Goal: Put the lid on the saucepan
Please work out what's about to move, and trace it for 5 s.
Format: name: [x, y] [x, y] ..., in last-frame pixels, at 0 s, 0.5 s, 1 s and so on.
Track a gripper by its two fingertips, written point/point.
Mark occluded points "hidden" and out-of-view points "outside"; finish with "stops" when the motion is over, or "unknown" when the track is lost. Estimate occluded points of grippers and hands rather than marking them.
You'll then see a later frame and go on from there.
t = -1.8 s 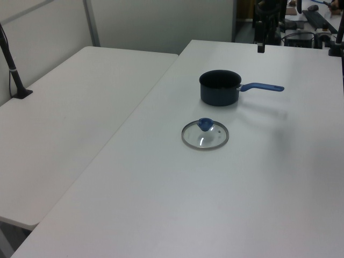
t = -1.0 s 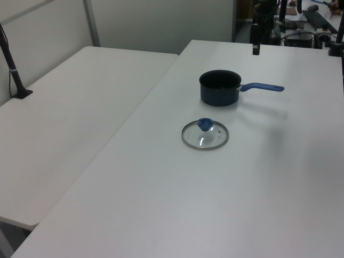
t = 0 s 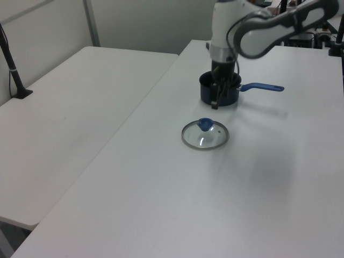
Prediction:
gripper: [224, 97]/[215, 109] [212, 112]/[202, 124] [207, 123]/[197, 135] [205, 123]/[194, 135] [202, 127]/[196, 134] [202, 125]/[196, 132] [203, 126]/[197, 133] [204, 126]/[197, 134] [208, 126]/[200, 136] [216, 120]/[206, 133] [219, 110]/[209, 123]

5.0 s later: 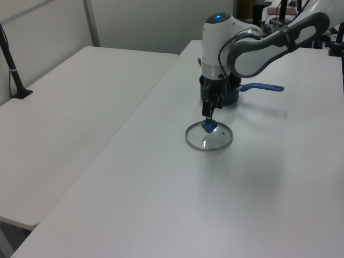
glass lid with blue knob: [209, 135] [209, 135] [209, 135] [209, 134] [209, 134] [208, 133] [206, 127] [205, 111] [208, 91] [217, 79] [221, 74]
gripper: [219, 110]/[209, 123] [220, 118]/[211, 132] [217, 119]/[209, 133] [214, 120]/[206, 132] [212, 121]/[205, 130] [212, 120]/[205, 130] [209, 116]/[202, 125] [208, 99]/[201, 107] [213, 76]/[205, 84] [222, 67]/[213, 74] [227, 61]/[218, 68]

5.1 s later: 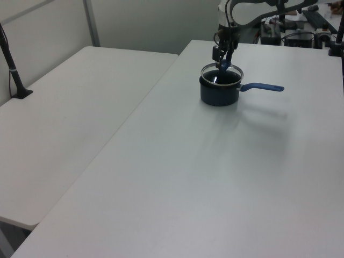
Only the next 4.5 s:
gripper: [228, 62]/[219, 68] [225, 64]/[216, 70] [224, 66]/[215, 72] [223, 67]/[214, 73] [223, 67]/[214, 73] [226, 71]/[217, 79] [228, 74]/[220, 81] [231, 75]/[222, 83] [236, 63]/[226, 73] [247, 43]/[239, 52]

